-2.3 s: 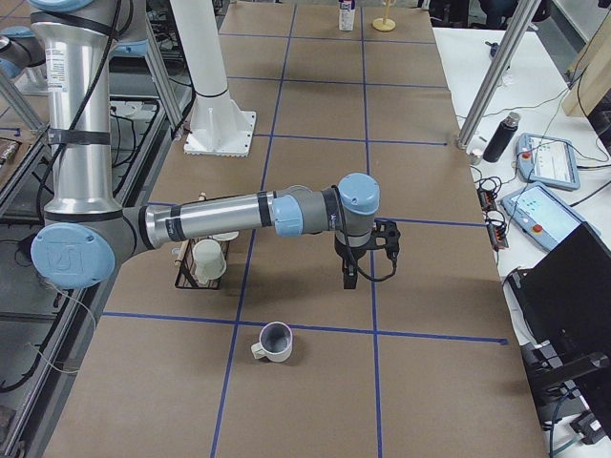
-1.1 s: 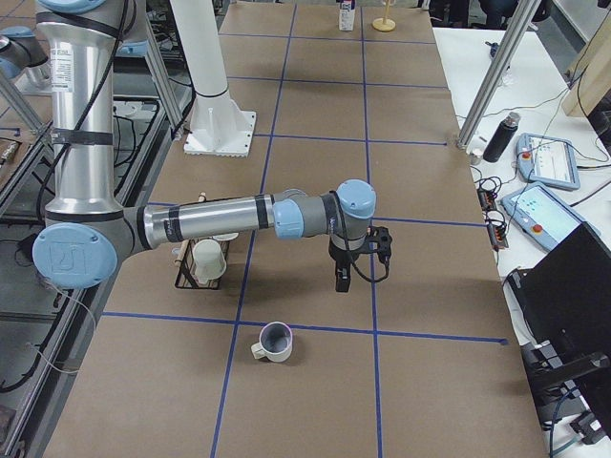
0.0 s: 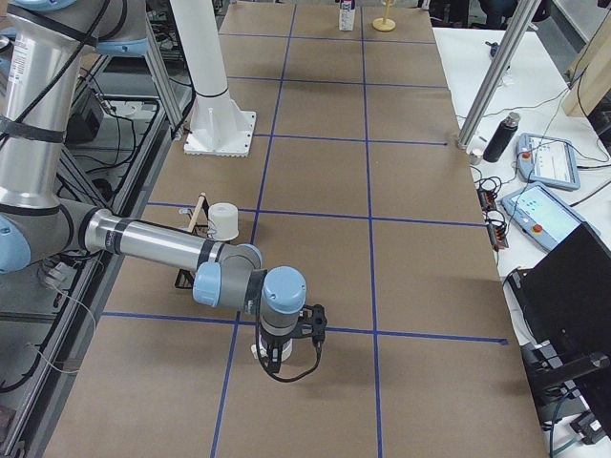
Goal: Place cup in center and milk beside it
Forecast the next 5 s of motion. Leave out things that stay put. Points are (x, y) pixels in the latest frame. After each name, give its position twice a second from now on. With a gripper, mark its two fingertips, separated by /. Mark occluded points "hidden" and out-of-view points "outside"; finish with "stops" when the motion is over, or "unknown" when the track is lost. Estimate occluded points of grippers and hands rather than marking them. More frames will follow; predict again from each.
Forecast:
white mug with dark interior: (274, 343) hidden hidden hidden (339, 183) (357, 143) (367, 122) (370, 123) (372, 123) hidden hidden
left gripper: (273, 373)/(275, 367) (276, 377)/(278, 372) (279, 380)/(281, 374) (306, 293)/(309, 289) (332, 206)/(336, 203) (354, 143)/(357, 140) (363, 125)/(366, 122) (366, 132)/(369, 129) (368, 141)/(371, 138) (358, 169)/(361, 165) (355, 172)/(359, 168)

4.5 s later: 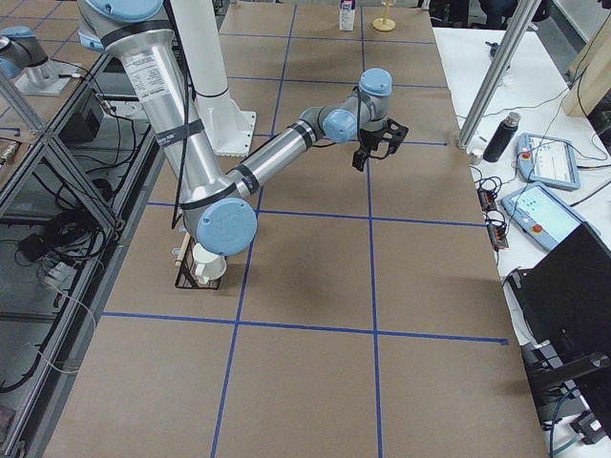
blue and white milk carton: (347, 14) (347, 14) (347, 14) (347, 14) (347, 14) (359, 14) (370, 17) (371, 66) (372, 89) (374, 98) (374, 99)
left gripper: (357, 171)/(361, 167) (355, 172)/(359, 168) (354, 172)/(358, 168) (354, 175)/(358, 171) (354, 180)/(358, 176) (347, 218)/(350, 215) (340, 255)/(342, 251) (340, 258)/(342, 254) (340, 258)/(342, 254) (341, 258)/(343, 254) (345, 254)/(347, 250)
right gripper: outside outside outside outside outside outside outside (376, 65)/(375, 60) (378, 71)/(377, 66) (380, 81)/(379, 76) (371, 61)/(370, 57)

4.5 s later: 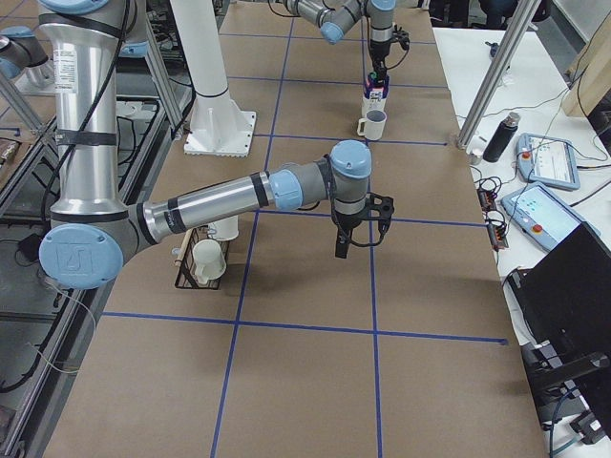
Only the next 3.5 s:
left gripper: (341, 258)/(343, 254) (346, 254)/(347, 250) (350, 250)/(352, 246) (354, 248)/(355, 244) (353, 250)/(354, 246) stops
right gripper: (380, 81)/(379, 76) (370, 60)/(369, 56) (360, 39)/(359, 36) (352, 21)/(351, 18) (351, 18)/(350, 15) (349, 14)/(349, 11) stops

